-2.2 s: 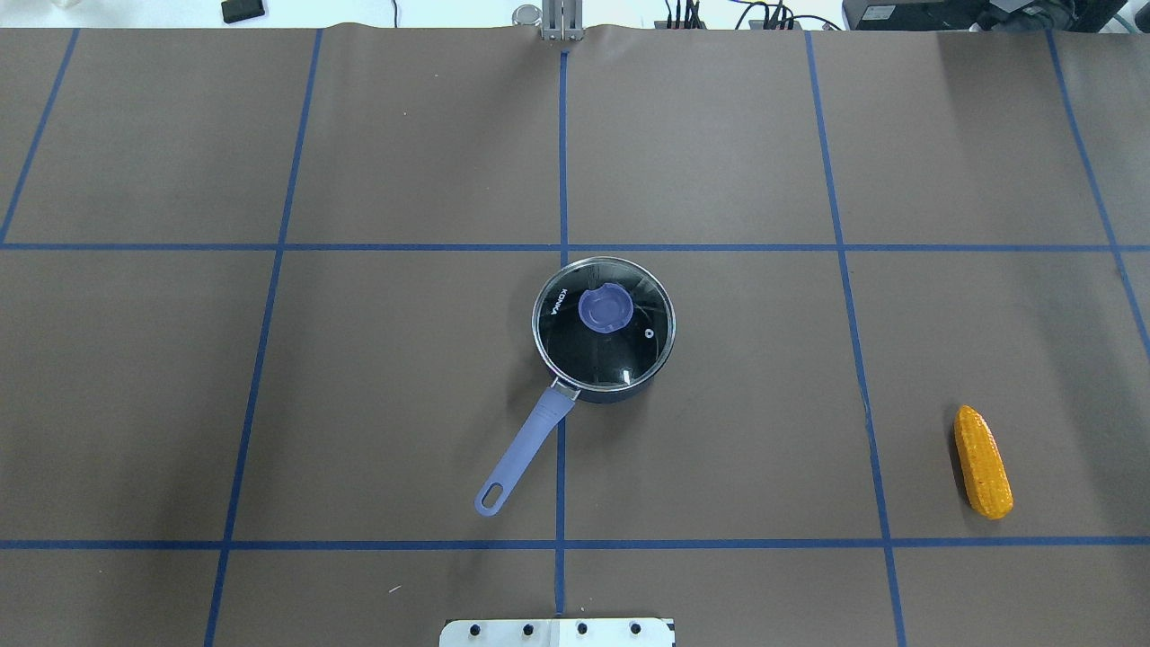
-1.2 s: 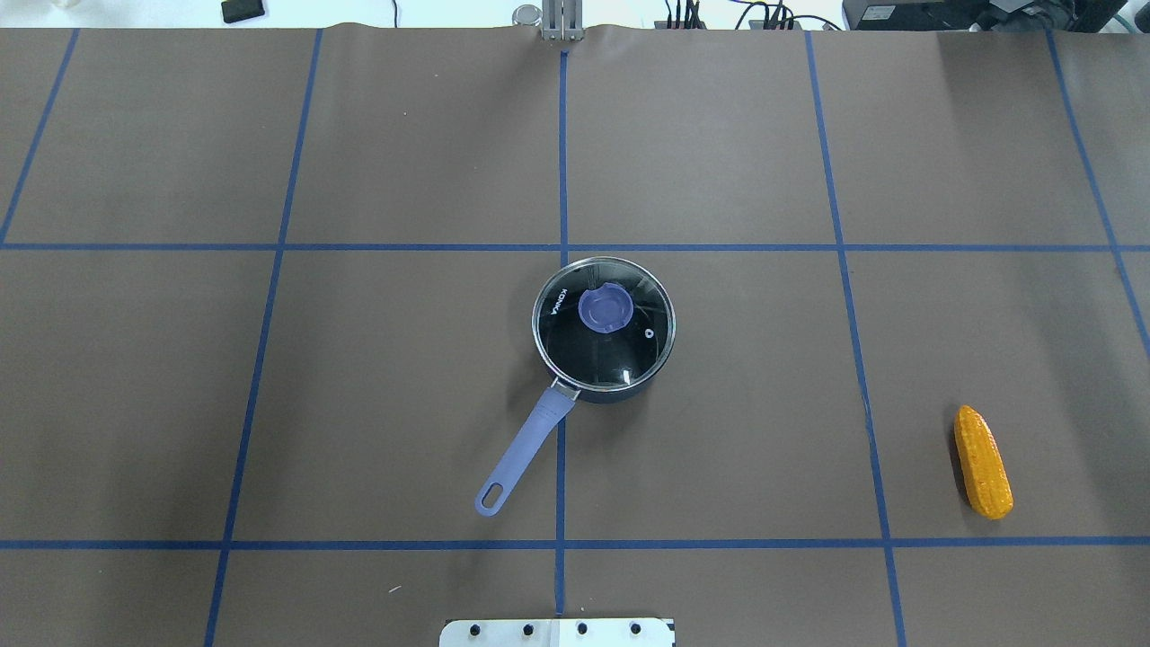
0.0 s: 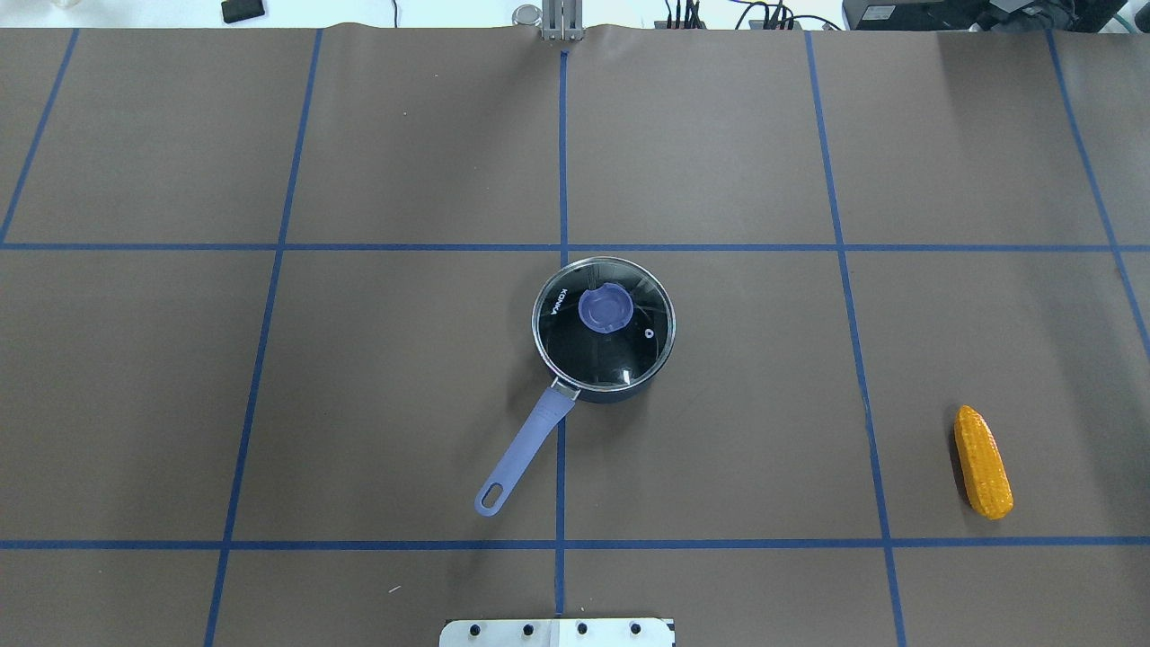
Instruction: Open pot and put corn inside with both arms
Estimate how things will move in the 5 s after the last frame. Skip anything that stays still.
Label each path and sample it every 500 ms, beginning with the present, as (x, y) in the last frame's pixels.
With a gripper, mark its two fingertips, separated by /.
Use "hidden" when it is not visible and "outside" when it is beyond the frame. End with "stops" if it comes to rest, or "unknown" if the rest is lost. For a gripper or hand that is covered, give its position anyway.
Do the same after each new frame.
glass lid with blue knob: (604, 322) (604, 322) (604, 322) (604, 322) (604, 322) (604, 322) (606, 322) (608, 321) (611, 320) (578, 311) (432, 275)
robot's left gripper: outside (61, 95)/(133, 107) (278, 149)/(359, 155) (464, 206)/(549, 198) (563, 282)/(642, 273) (580, 310)/(654, 300) (573, 313)/(646, 303) (566, 315)/(637, 306) (577, 314)/(629, 308) (577, 301)/(633, 296) (399, 249)/(457, 257)

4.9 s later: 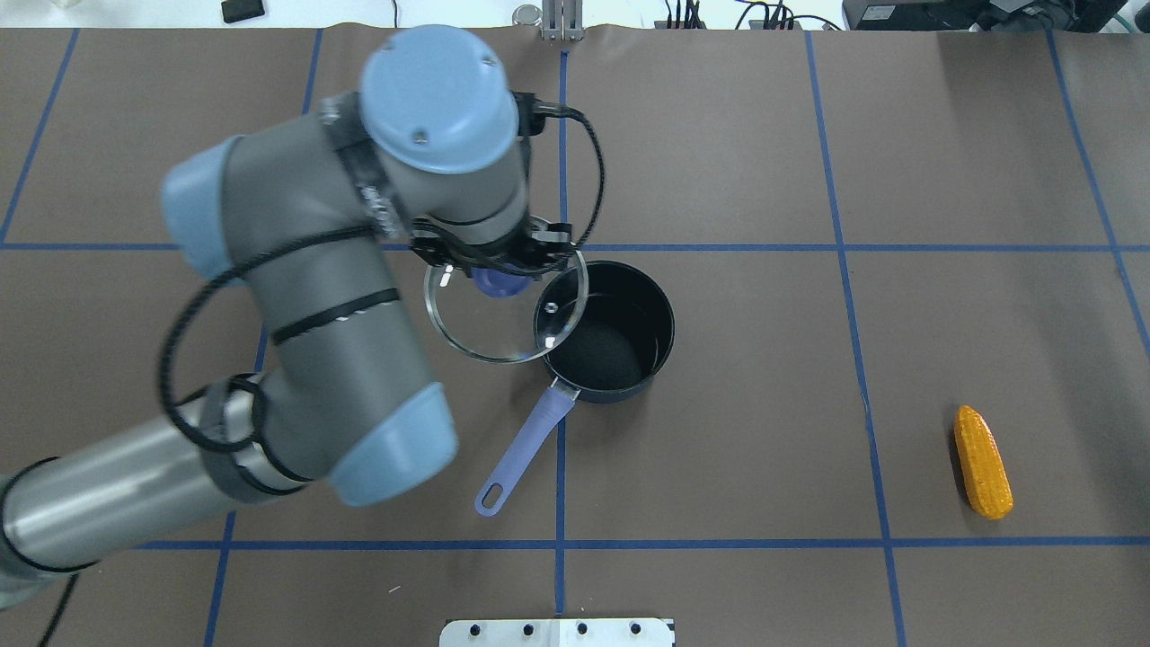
glass lid with blue knob: (505, 291) (249, 252) (76, 299) (45, 340) (23, 373) stops
robot's left gripper: (470, 267)/(529, 271) (207, 209)/(263, 228) (21, 275)/(67, 300) outside/(8, 362) outside/(8, 375) outside/(21, 379) outside/(48, 340) outside outside stops
robot's right gripper: outside outside outside outside outside outside outside (1100, 349)/outside (1021, 414)/(1084, 414) (990, 432)/(1057, 429) (959, 447)/(1027, 440)

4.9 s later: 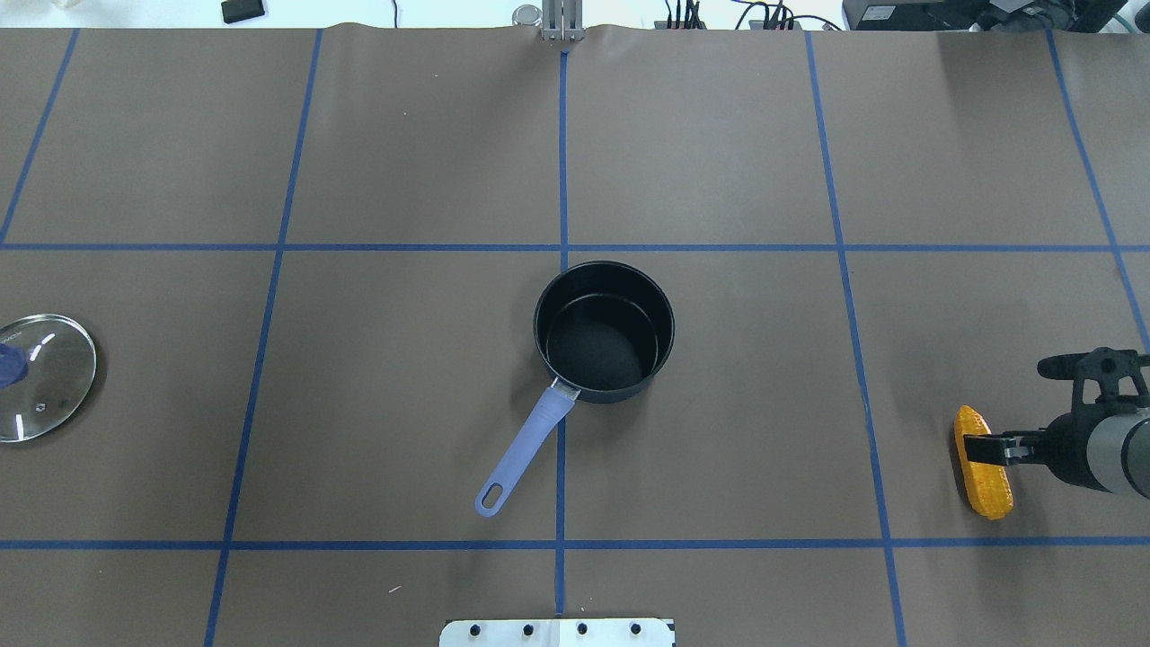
yellow corn cob: (983, 462) (984, 462) (971, 447) (876, 397) (725, 328) (622, 309) (608, 331) (620, 338) stops
robot's right gripper: (968, 443)/(1038, 437) (949, 453)/(1011, 446) (950, 447)/(980, 444) (871, 368)/(901, 369) (707, 295)/(741, 300) (598, 294)/(632, 299) (577, 287)/(630, 295) (610, 244)/(681, 254) (749, 169)/(820, 170) (957, 166)/(1025, 152) outside

